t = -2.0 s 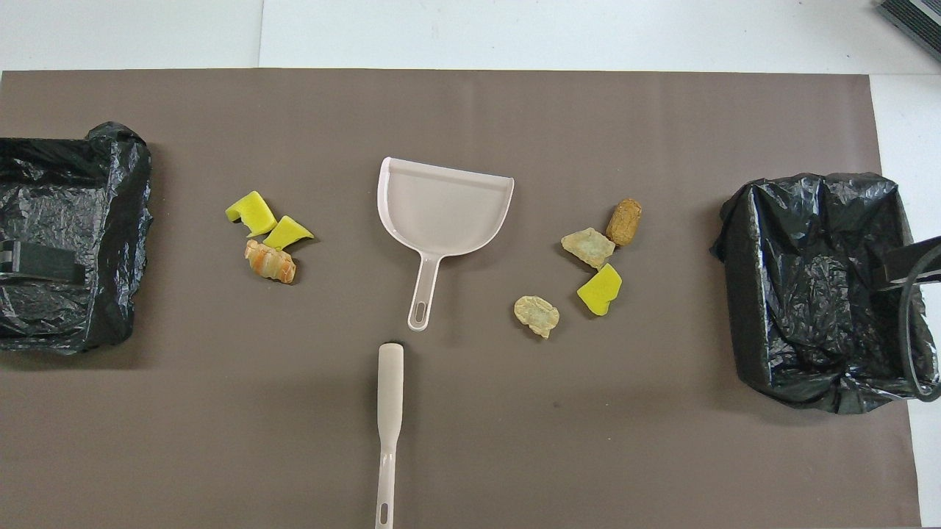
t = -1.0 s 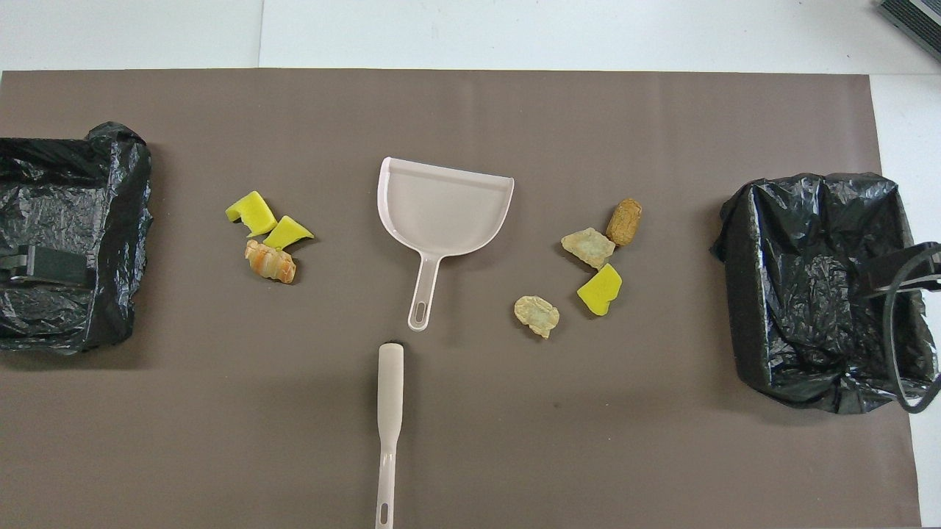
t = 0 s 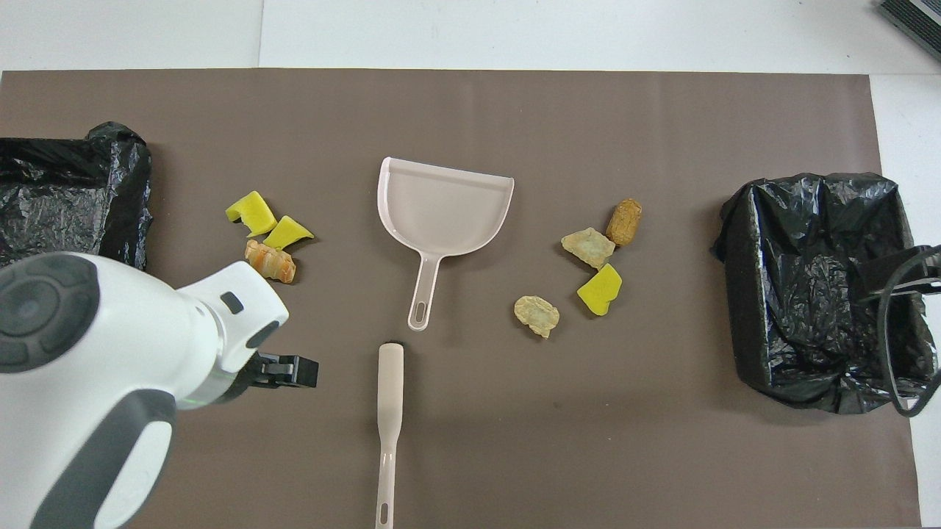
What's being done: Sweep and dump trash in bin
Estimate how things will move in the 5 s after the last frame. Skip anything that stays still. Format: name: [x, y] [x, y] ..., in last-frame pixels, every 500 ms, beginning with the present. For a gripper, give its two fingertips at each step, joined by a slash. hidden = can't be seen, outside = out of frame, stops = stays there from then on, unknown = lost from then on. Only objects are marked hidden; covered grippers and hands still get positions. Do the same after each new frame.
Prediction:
beige hand brush: [388, 432] [388, 432] [388, 432] [388, 432] [388, 432] [388, 432] [388, 432] [385, 433] [376, 437] [330, 397] [218, 324]
robot's left gripper: [300, 378]/[228, 375] [350, 437]/[283, 431] [400, 462]/[340, 459] [414, 476]/[355, 474] [416, 474]/[358, 472] [418, 471]/[361, 470] [412, 466]/[360, 466] [407, 454]/[359, 454] [385, 460]/[369, 459] [347, 429]/[331, 428] [221, 351]/[203, 350]
robot's right gripper: outside/[862, 290] outside/[861, 302] [939, 299]/[853, 298] [841, 263]/[764, 268] [730, 240]/[663, 247] [652, 233]/[589, 236] [648, 234]/[585, 236] [648, 234]/[585, 236] [648, 234]/[585, 236] [641, 234]/[578, 234] [549, 253]/[489, 248]

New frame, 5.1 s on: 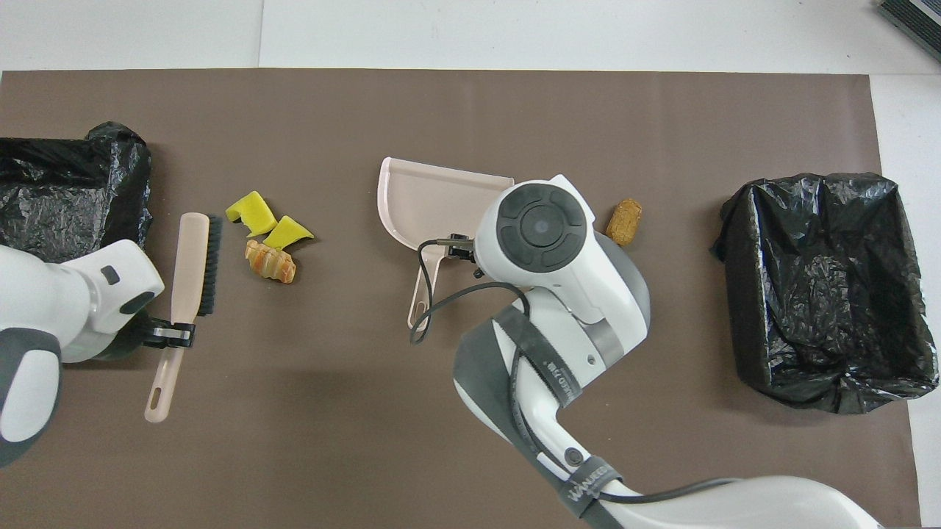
pale pink dustpan: [443, 220] [443, 220] [443, 220] [443, 220] [443, 221] [441, 230] [437, 246] [443, 256] [436, 260] stops
beige hand brush: [184, 304] [147, 252] [162, 240] [165, 240] [166, 241] [176, 249] [193, 263] [218, 281] [275, 291] [330, 308] [312, 305]
notched yellow-green sponge piece: [251, 212] [251, 212] [251, 212] [251, 212] [251, 212] [249, 212] [244, 212] [258, 219] [316, 233] [375, 250] [389, 254]
yellow-green sponge wedge: [288, 234] [288, 234] [288, 234] [288, 234] [288, 234] [288, 234] [288, 234] [292, 236] [337, 245] [396, 261] [413, 265]
orange striped croissant piece: [269, 262] [269, 262] [269, 262] [269, 262] [269, 262] [269, 262] [269, 262] [271, 262] [313, 279] [356, 296] [366, 298]
robot's left gripper: [183, 339]/[165, 337] [147, 270]/[130, 269] [158, 267]/[142, 266] [163, 268]/[147, 266] [163, 269]/[147, 267] [160, 264]/[144, 262] [195, 274]/[179, 271] [216, 307]/[200, 305] [268, 310]/[252, 308] [335, 333]/[320, 330] [348, 334]/[332, 330]
robot's right gripper: [524, 261]/[465, 253] [453, 284]/[396, 278] [462, 286]/[409, 280] [458, 292]/[418, 288] [449, 295]/[431, 294] [456, 289]/[437, 293] [492, 288]/[477, 302] [525, 267]/[518, 285] [515, 271]/[510, 289] stops

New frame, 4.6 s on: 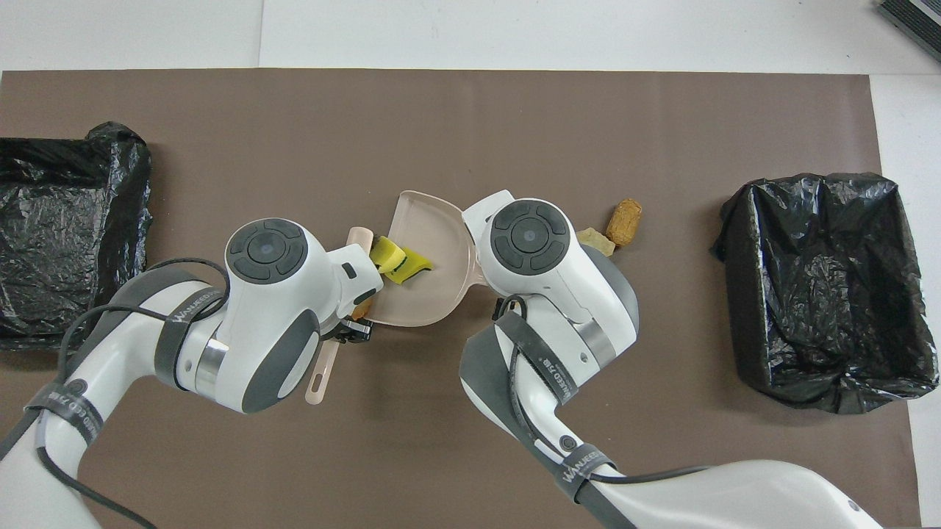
pale pink dustpan: [434, 260] [428, 260] [423, 259] [446, 247] [590, 256] [734, 265] [873, 274] [920, 286] [930, 304] [929, 307] [865, 278]
beige hand brush: [340, 312] [304, 303] [268, 297] [237, 317] [308, 345] [379, 374] [448, 402] [461, 411] stops
notched yellow-green sponge piece: [387, 254] [390, 253] [394, 252] [412, 241] [559, 246] [705, 251] [846, 256] [872, 269] [830, 275] [816, 266] [824, 264]
yellow-green sponge wedge: [409, 266] [414, 265] [420, 264] [442, 253] [588, 256] [734, 260] [876, 263] [909, 273] [867, 282] hidden hidden
orange striped croissant piece: [362, 298] [368, 298] [375, 298] [395, 291] [545, 300] [696, 308] [842, 316] [860, 323] [789, 307] stops
robot's left gripper: [340, 334]/[325, 331] [346, 333]/[330, 330] [273, 324]/[256, 326] [242, 342]/[226, 345] [298, 375]/[281, 376] [420, 406]/[404, 408] [457, 422]/[441, 424] [470, 431]/[455, 433] [480, 426]/[442, 431] [450, 370]/[393, 385] [340, 307]/[281, 321]
robot's right gripper: [513, 272]/[508, 290] [516, 267]/[513, 285] [506, 270]/[501, 288] [536, 252]/[533, 272] [661, 215]/[661, 236] [816, 204]/[820, 226] outside outside outside outside outside

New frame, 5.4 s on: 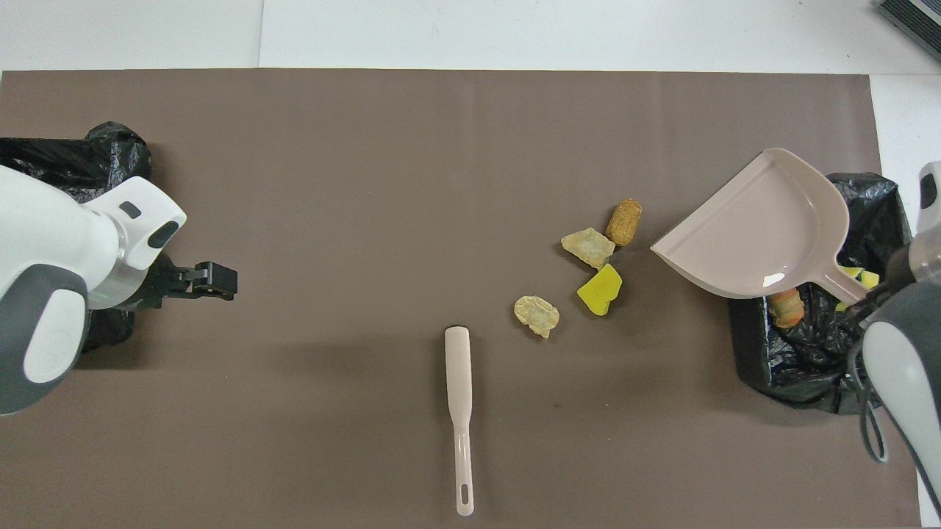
pale pink dustpan: [767, 235] [653, 194] [519, 196] [463, 198] stops
robot's left gripper: [226, 291]/[158, 299] [146, 282]/[67, 287] [105, 288]/[20, 291] [91, 282]/[6, 284] [144, 245]/[67, 243] [283, 230]/[214, 224] [451, 250]/[391, 249] [494, 280]/[436, 275] [502, 286]/[448, 283] [486, 276]/[432, 269] [485, 275]/[435, 269]
robot's right gripper: [875, 295]/[856, 311] [700, 271]/[678, 277] [542, 272]/[521, 274] [475, 264]/[455, 264] [571, 205]/[512, 212] [721, 157]/[660, 180] [824, 164]/[752, 182] [884, 201]/[804, 217] [940, 205]/[858, 211] outside/[863, 233] [908, 266]/[826, 258]

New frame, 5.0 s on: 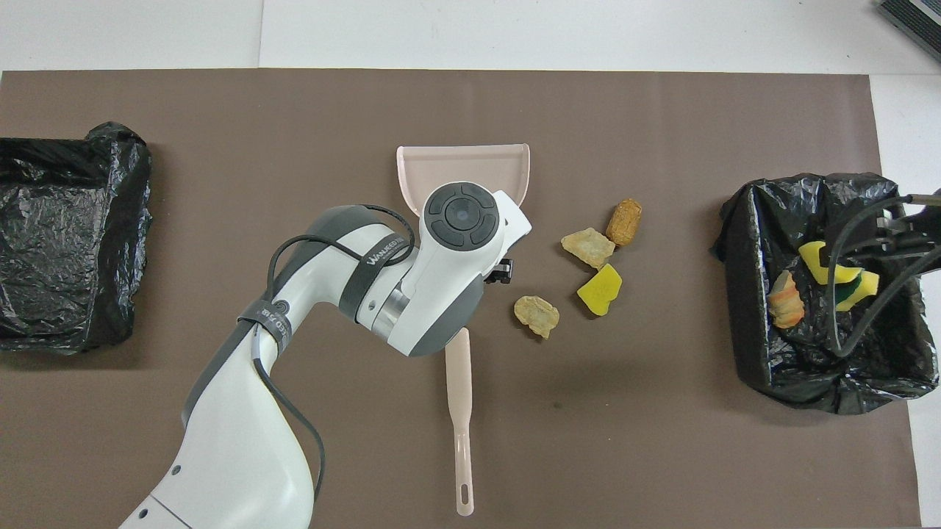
pale pink dustpan: [465, 197] [473, 194] [399, 182] [321, 169] [251, 202] [260, 247] [296, 267] [302, 266] [299, 272] [336, 282] [377, 292]
beige hand brush: [460, 416] [460, 416] [460, 416] [460, 416] [460, 416] [460, 416] [460, 416] [460, 416] [465, 416] [535, 367] [621, 305]
robot's left gripper: [485, 275]/[434, 269] [473, 273]/[454, 271] [408, 245]/[388, 240] [276, 227]/[258, 217] [143, 263]/[131, 247] [144, 295]/[138, 276] [186, 307]/[181, 287] [191, 297]/[188, 277] [187, 297]/[185, 276] [215, 307]/[214, 287] [279, 315]/[278, 295]
robot's right gripper: [909, 265]/[826, 256] [898, 264]/[817, 256] [842, 254]/[765, 251] [657, 308]/[588, 305] [543, 386]/[480, 378] [501, 450]/[442, 444] [489, 464]/[436, 462] [479, 456]/[441, 455] [475, 449]/[454, 449] [514, 424]/[498, 423] [627, 340]/[610, 339]

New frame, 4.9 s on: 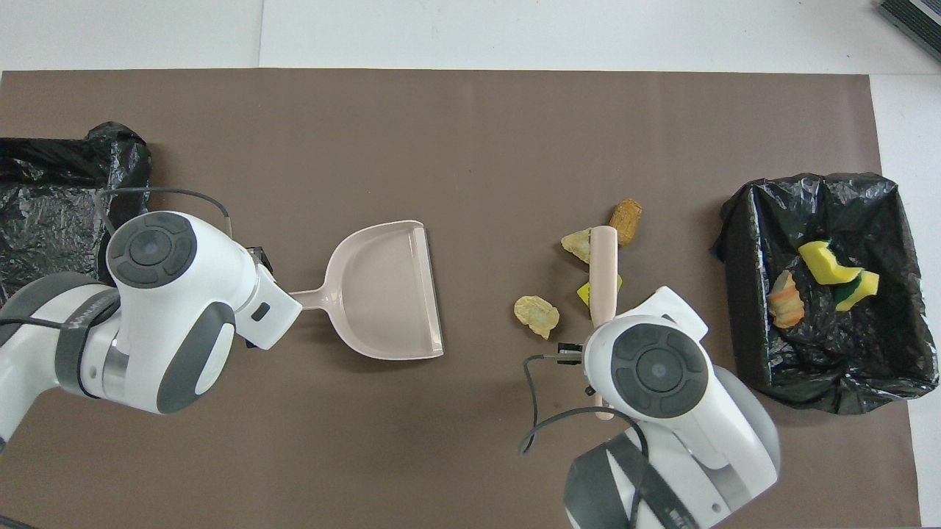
pale pink dustpan: [373, 291] [390, 296] [401, 298] [401, 298] [401, 298] [401, 296] [401, 292] [382, 271] [303, 226] [186, 208] [118, 195]
beige hand brush: [604, 319] [652, 285] [643, 290] [555, 307] [466, 331] [462, 332] [543, 331] [524, 377] [468, 433] [426, 454] [418, 457]
brown nugget: [623, 222] [618, 221] [593, 221] [508, 237] [428, 254] [408, 251] [408, 242] [383, 223] [299, 177] [187, 154] [122, 140]
pale angular bread chunk: [588, 247] [588, 247] [577, 252] [505, 277] [415, 297] [390, 296] [389, 290] [370, 273] [294, 231] [179, 214] [113, 203]
yellow sponge chunk: [600, 289] [600, 289] [592, 293] [530, 312] [438, 330] [415, 327] [433, 320] [416, 297] [348, 250] [238, 235] [174, 226]
small round pastry piece: [537, 314] [537, 314] [535, 316] [501, 330] [425, 353] [402, 350] [398, 340] [382, 320] [313, 278] [197, 267] [131, 259]
robot's left gripper: [270, 313]/[269, 293] [298, 321]/[295, 301] [305, 325]/[302, 306] [305, 325]/[302, 305] [305, 325]/[302, 305] [305, 325]/[302, 306] [305, 324]/[301, 304] [289, 313]/[283, 295] [210, 287]/[200, 268] [66, 276]/[56, 255] outside
robot's right gripper: [610, 355]/[593, 354] [702, 301]/[686, 303] [661, 316]/[647, 320] [573, 339]/[558, 342] [463, 365]/[448, 366] [469, 364]/[454, 365] [557, 364]/[540, 365] [534, 420]/[516, 419] [479, 470]/[462, 470] [430, 494]/[415, 494] [468, 458]/[406, 464]

